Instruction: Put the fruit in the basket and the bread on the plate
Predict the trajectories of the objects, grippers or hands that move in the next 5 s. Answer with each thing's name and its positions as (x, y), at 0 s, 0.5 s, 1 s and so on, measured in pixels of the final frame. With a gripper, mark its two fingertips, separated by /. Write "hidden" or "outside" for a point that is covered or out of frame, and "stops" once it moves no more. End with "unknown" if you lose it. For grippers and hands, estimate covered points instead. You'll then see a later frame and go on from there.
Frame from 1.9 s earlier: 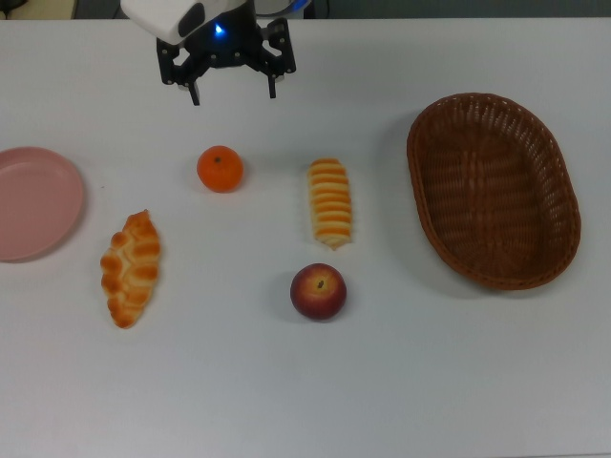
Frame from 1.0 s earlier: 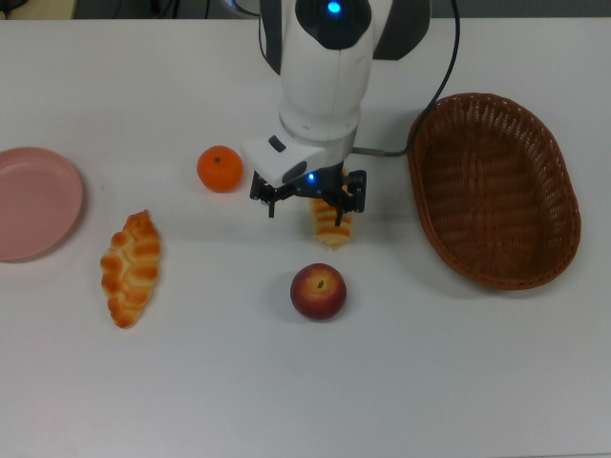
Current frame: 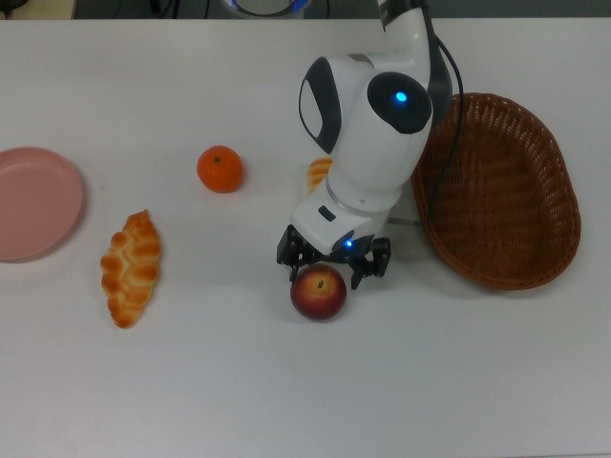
red apple: (318, 291) (320, 297) (358, 287) (444, 221) (498, 199) (510, 183) (500, 157) (507, 177) (514, 185) stops
braided bread: (131, 269) (131, 269) (131, 269) (131, 269) (131, 269) (131, 269) (131, 269) (131, 269) (137, 268) (94, 266) (9, 209)
gripper: (296, 278)/(354, 285) (292, 299)/(344, 304) (326, 290)/(381, 298) (437, 209)/(491, 210) (475, 188)/(530, 189) (339, 179)/(403, 190) (138, 189)/(203, 199) (90, 240)/(149, 250) (110, 256)/(167, 264) (109, 268)/(142, 276) outside/(9, 211)

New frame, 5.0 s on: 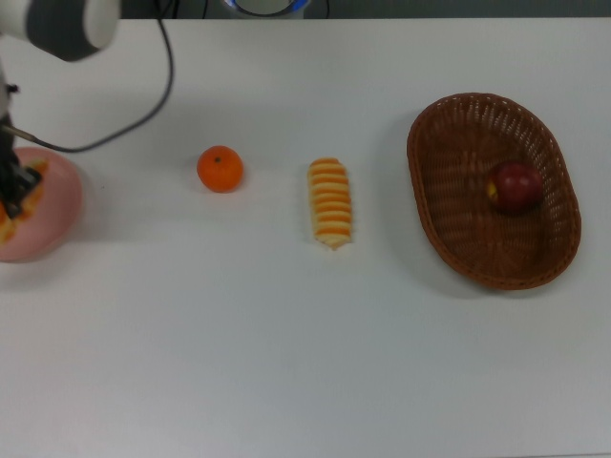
braided bread: (10, 210) (4, 193) (3, 187) (14, 195) (28, 204) stops
orange: (220, 169) (220, 169) (220, 169) (220, 169) (220, 169) (220, 169) (220, 169) (220, 169) (215, 169) (266, 167) (396, 162)
gripper: (4, 211)/(15, 216) outside/(2, 194) outside/(9, 188) outside/(11, 176) (106, 152)/(169, 158) (209, 154)/(268, 156) (211, 171)/(265, 175) (194, 174)/(247, 178) (188, 172)/(237, 177) (218, 174)/(264, 182) (380, 163)/(429, 164)

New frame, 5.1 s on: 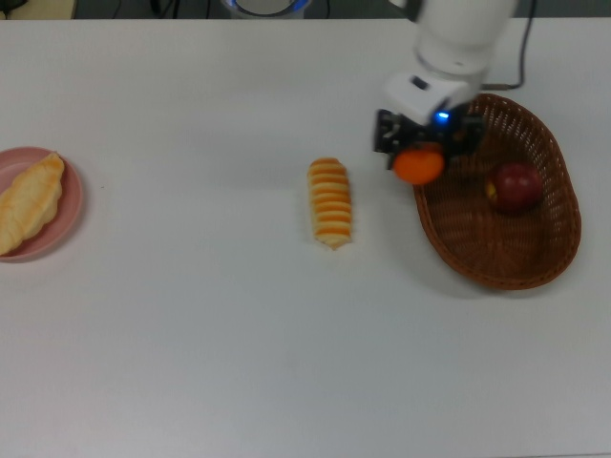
red apple: (515, 186) (532, 185) (521, 183) (527, 185) stops
orange: (418, 161) (488, 198) (491, 210) (479, 178) stops
striped bread roll: (330, 202) (330, 202) (330, 202) (330, 202) (327, 208) (243, 221) (117, 216) (6, 194) (2, 199) (8, 203) (13, 202)
gripper: (395, 165)/(443, 166) (443, 168)/(499, 171) (354, 149)/(411, 156) (305, 165)/(358, 169) (296, 196)/(345, 199) (286, 213)/(312, 218) (120, 202)/(138, 212) outside/(4, 181) (13, 195)/(27, 206) outside/(33, 206) (8, 179)/(58, 206)

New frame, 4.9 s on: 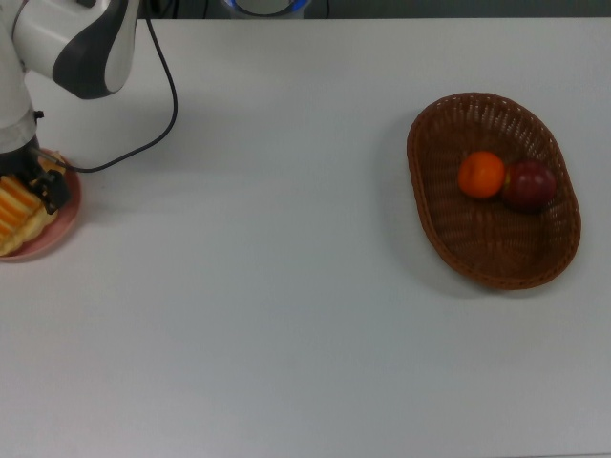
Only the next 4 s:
gripper: (4, 183)/(53, 210) outside/(58, 126) (75, 65)/(141, 81) (149, 72)/(217, 74) (156, 70)/(224, 71) (156, 69)/(225, 70) (156, 73)/(224, 75) (154, 73)/(223, 75) (150, 72)/(219, 74)

